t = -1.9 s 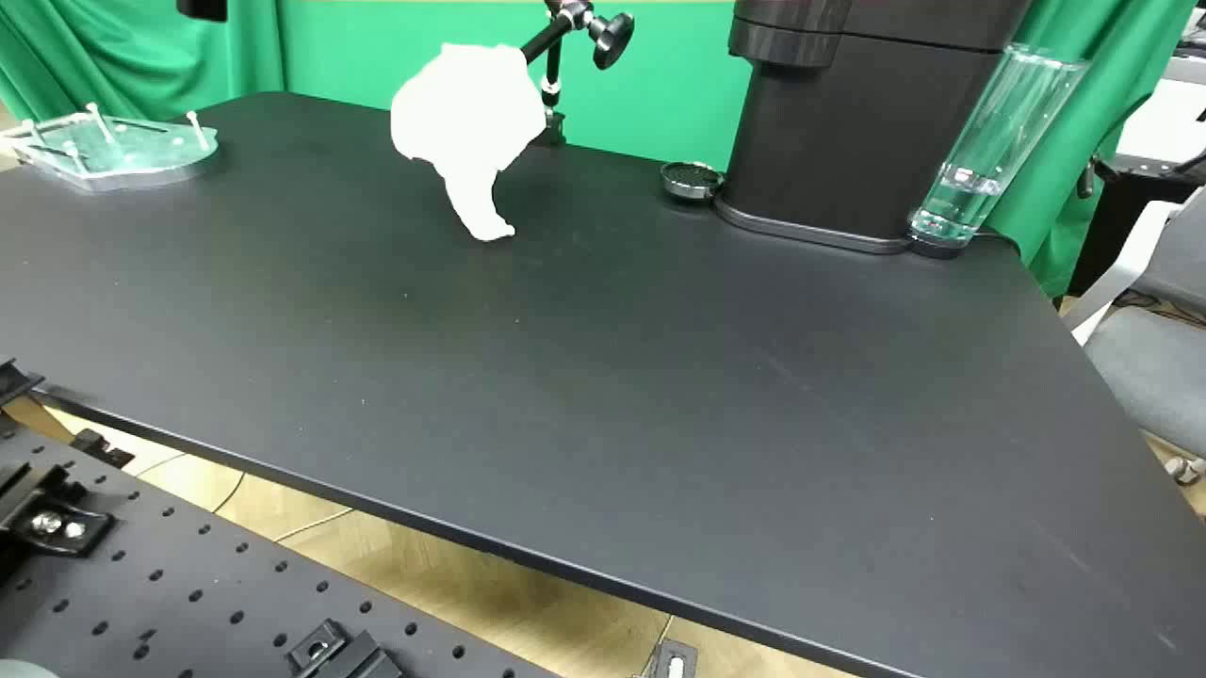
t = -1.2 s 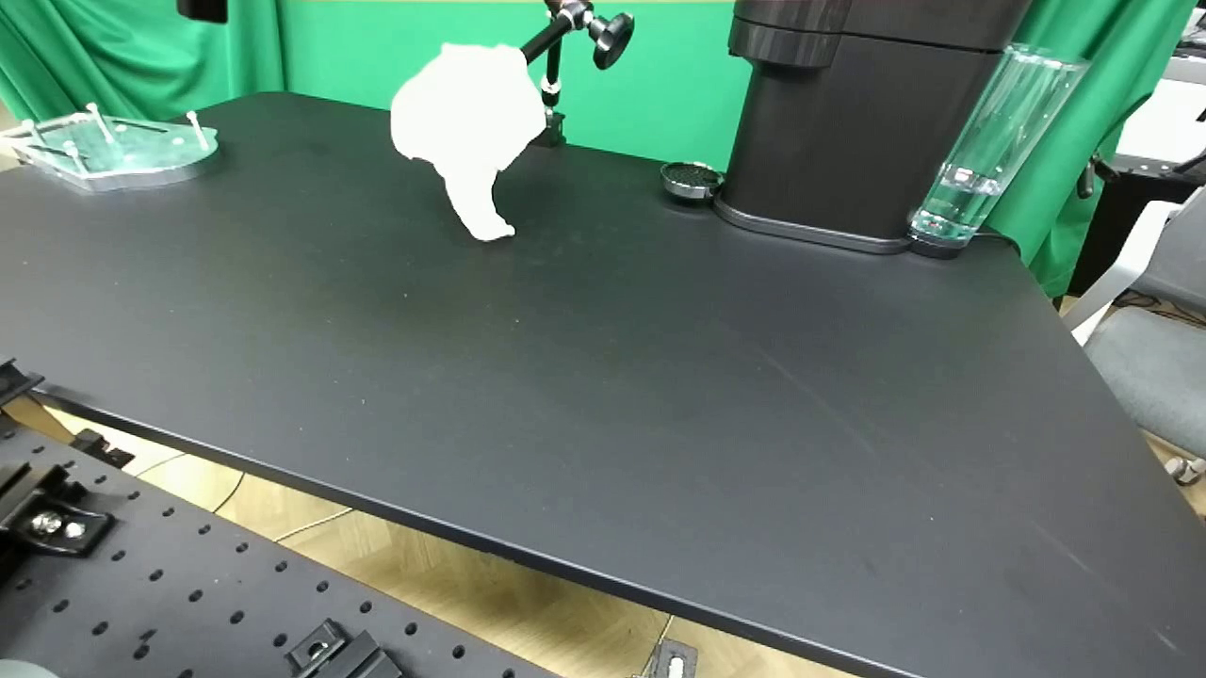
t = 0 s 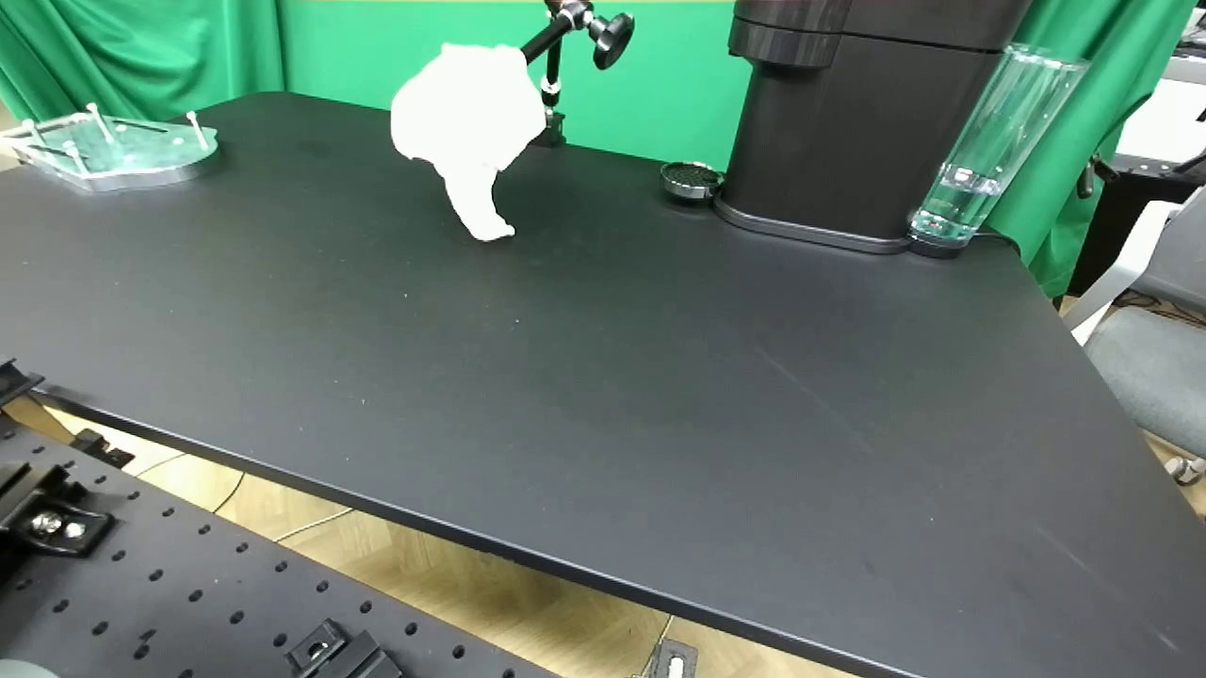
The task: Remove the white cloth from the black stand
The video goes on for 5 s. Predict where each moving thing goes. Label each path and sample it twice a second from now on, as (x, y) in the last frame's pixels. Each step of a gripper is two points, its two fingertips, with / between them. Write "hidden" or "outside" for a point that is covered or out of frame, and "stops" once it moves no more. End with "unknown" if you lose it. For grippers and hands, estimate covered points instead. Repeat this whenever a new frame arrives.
gripper: outside outside/(441, 5) (504, 43)/(417, 56) (506, 59)/(427, 69) (487, 78)/(449, 81) (473, 80)/(455, 81) (468, 81)/(451, 81) (398, 100)/(379, 98) (425, 66)/(393, 65) (472, 48)/(397, 50) (485, 61)/(400, 63)

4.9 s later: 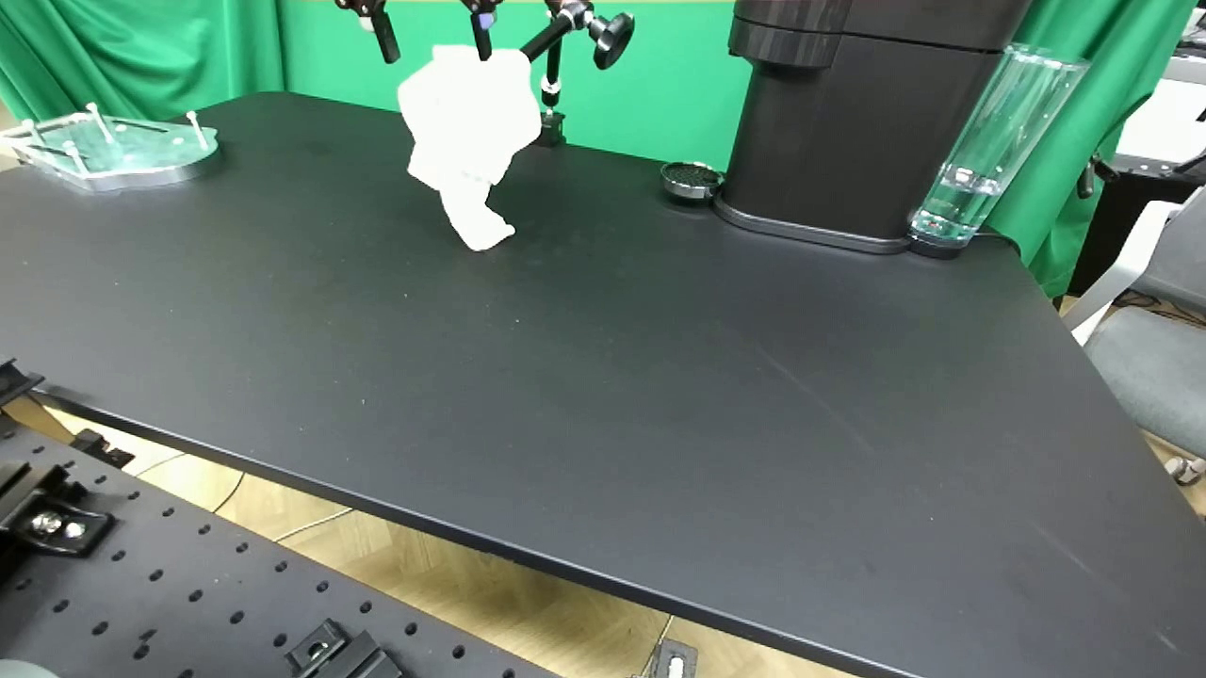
gripper: (483, 59)/(398, 61) (488, 76)/(430, 78) (475, 83)/(460, 84) (458, 82)/(457, 82) (402, 88)/(401, 88) (433, 70)/(404, 72) (480, 45)/(409, 53) (488, 63)/(420, 68) (471, 82)/(446, 83) (456, 85)/(453, 85) (453, 96)/(451, 95)

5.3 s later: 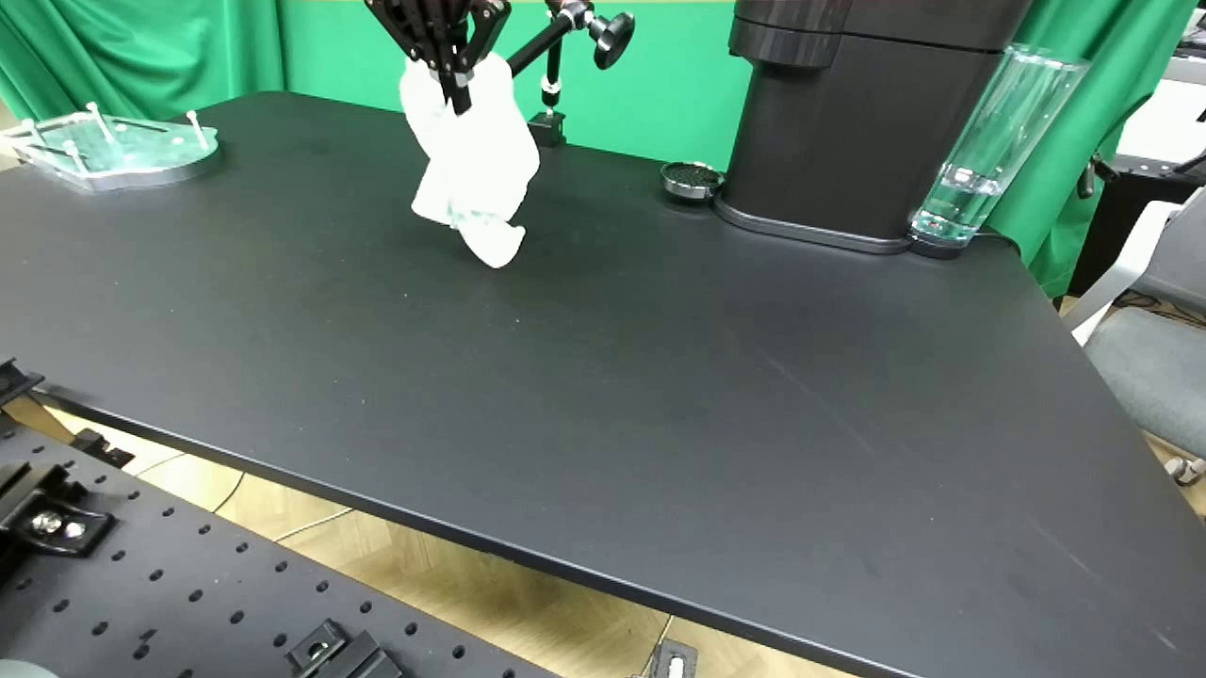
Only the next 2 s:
white cloth: (473, 154) (460, 173) (447, 192) (433, 211) (420, 230)
gripper: (462, 110)/(460, 109) (452, 133)/(449, 132) (415, 146)/(413, 146) (375, 182)/(373, 181) (380, 191)/(378, 191)

